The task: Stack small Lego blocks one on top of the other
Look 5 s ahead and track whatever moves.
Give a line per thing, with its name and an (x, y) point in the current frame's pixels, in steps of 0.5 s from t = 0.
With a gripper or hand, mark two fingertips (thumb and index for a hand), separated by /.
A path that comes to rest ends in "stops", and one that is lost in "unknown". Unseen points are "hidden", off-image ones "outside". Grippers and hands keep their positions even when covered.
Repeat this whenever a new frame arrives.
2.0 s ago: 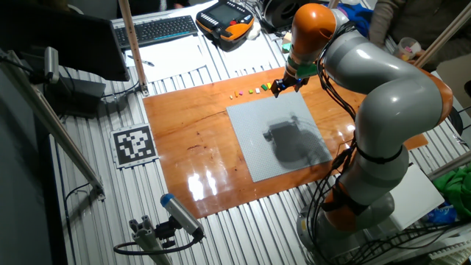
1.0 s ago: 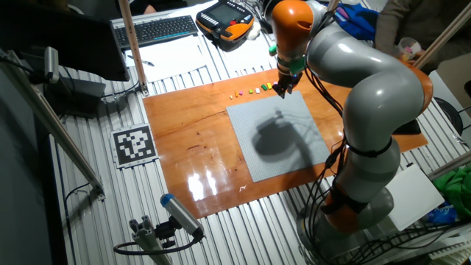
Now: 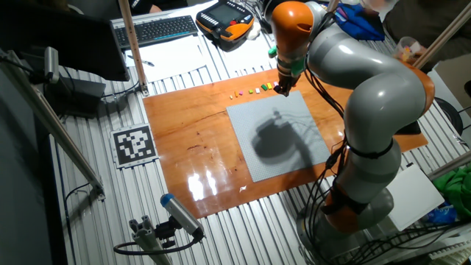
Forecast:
clear plastic cup: (406, 49) (399, 43) (396, 42) (395, 42) (393, 45) (393, 45) (395, 43) (396, 41) stops
human hand on the left: (383, 5)/(378, 9) outside (411, 9)/(407, 15) (402, 18)/(395, 26) (395, 29)/(388, 41) (392, 34)/(386, 47) stops
human hand on the right: (417, 52)/(408, 60) (410, 42)/(400, 54) (414, 7)/(407, 18) (413, 22)/(409, 34) (401, 26)/(398, 39) (396, 28)/(394, 41) (396, 27)/(394, 41) (396, 27)/(394, 41) (397, 28)/(394, 40) (399, 28)/(396, 39) (402, 28)/(398, 38)
gripper: (285, 94)/(285, 94) (285, 94)/(285, 94) (285, 94)/(285, 94) (285, 94)/(285, 94) (285, 94)/(285, 94) (286, 92)/(286, 92) (292, 81)/(292, 81) (294, 71)/(294, 71) (294, 71)/(294, 71) stops

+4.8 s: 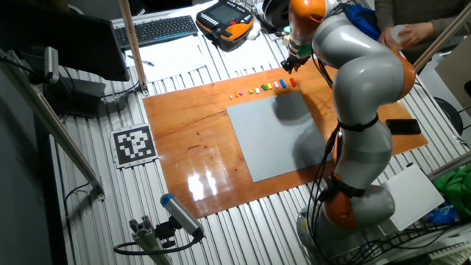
clear plastic cup: (397, 39) (396, 39) (395, 40) (403, 36) (412, 31) (428, 42) (428, 47) (414, 45) (400, 43) (410, 45) (421, 48)
human hand on the left: (392, 35)/(387, 45) (391, 34)/(386, 45) (390, 33)/(385, 45) (397, 28)/(392, 43) (405, 22)/(401, 40) (423, 30)/(417, 48) (423, 35)/(416, 51) (409, 35)/(403, 50) (395, 35)/(389, 49) (401, 37)/(393, 51) (406, 40)/(396, 52)
human hand on the right: (403, 27)/(398, 38) (401, 28)/(397, 39) (393, 27)/(390, 36) (407, 25)/(399, 37) (425, 23)/(412, 39) (443, 34)/(432, 49) (439, 36)/(431, 50) (419, 32)/(415, 44) (400, 28)/(398, 38) (420, 33)/(417, 45) (441, 37)/(435, 52)
gripper: (291, 71)/(294, 70) (289, 73)/(297, 69) (288, 73)/(297, 69) (288, 72)/(297, 70) (288, 74)/(297, 71) (289, 79)/(298, 76) (290, 80)/(296, 78) (290, 81)/(295, 79) (291, 81)/(294, 80) (290, 83)/(293, 82) (288, 86)/(291, 85)

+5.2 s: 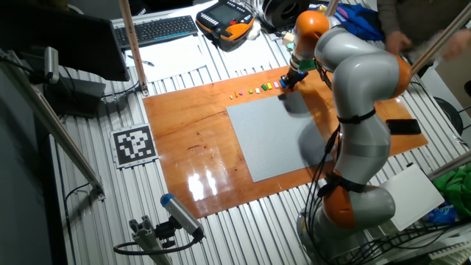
red Lego brick: (290, 86) (290, 90) (291, 95) (291, 100) stops
clear plastic cup: (425, 49) (416, 47) (407, 46) (404, 45) stops
human hand on the left: (408, 41)/(397, 52) (404, 42)/(396, 52) (400, 42)/(394, 52) (398, 42)/(393, 52) (402, 26)/(392, 42) (409, 35)/(404, 49) stops
human hand on the right: (449, 39)/(442, 54) (431, 35)/(425, 49) (414, 31)/(407, 43) (407, 29)/(400, 40) (407, 29)/(400, 41) (417, 29)/(408, 43) stops
gripper: (289, 86)/(291, 85) (289, 86)/(291, 85) (289, 92)/(292, 91) (289, 98)/(292, 97) (290, 100)/(292, 99) (289, 100)/(291, 99) (288, 100)/(291, 99) (288, 100)/(291, 99) (288, 99)/(291, 99) stops

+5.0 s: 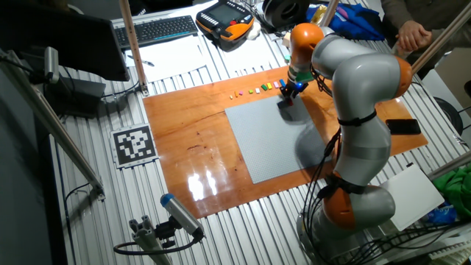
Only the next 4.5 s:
human hand on the left: (408, 35)/(403, 49) (408, 35)/(403, 49) (408, 35)/(403, 49) (408, 35)/(403, 49) (408, 35)/(403, 49) (408, 35)/(403, 49) (408, 35)/(403, 49) (408, 35)/(403, 49) (405, 34)/(399, 48) (401, 31)/(392, 46)
human hand on the right: (418, 30)/(409, 44) (418, 30)/(409, 44) (418, 30)/(409, 44) (418, 30)/(409, 44) (418, 30)/(409, 44) (418, 30)/(409, 44) (418, 30)/(409, 44) (418, 30)/(409, 44) (415, 29)/(407, 40) (410, 26)/(403, 34)
gripper: (288, 97)/(293, 96) (290, 97)/(290, 97) (289, 98)/(289, 98) (291, 98)/(291, 98) (290, 100)/(290, 100) (289, 100)/(289, 100) (293, 93)/(293, 93) (296, 89)/(296, 89) stops

